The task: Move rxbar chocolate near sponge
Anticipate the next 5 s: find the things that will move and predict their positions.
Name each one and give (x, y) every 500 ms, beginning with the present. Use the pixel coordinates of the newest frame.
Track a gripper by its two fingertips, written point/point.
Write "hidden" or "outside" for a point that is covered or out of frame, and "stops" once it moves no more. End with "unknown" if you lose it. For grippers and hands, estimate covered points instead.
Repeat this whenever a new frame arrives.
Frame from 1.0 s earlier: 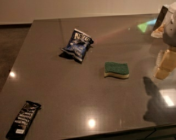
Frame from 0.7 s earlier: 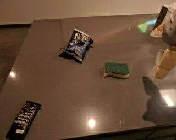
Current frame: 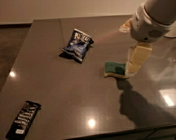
black RXBAR chocolate bar: (24, 121) (24, 121) (24, 121) (24, 121) (24, 121) (24, 121) (24, 121) (24, 121) (23, 121) (24, 121) (26, 124)
robot gripper with tan fingers: (129, 75)/(120, 30) (111, 85)/(95, 41) (93, 95)/(70, 52) (75, 106)/(47, 64) (59, 121)/(29, 76) (49, 126)/(19, 84) (43, 130)/(14, 90) (41, 127)/(17, 94) (35, 120)/(24, 106) (34, 114)/(29, 107) (35, 105)/(33, 103)

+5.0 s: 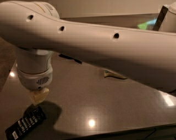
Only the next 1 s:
robot gripper with tan fingers: (35, 105)/(33, 103) (44, 96)/(42, 94) (47, 93)/(44, 91)

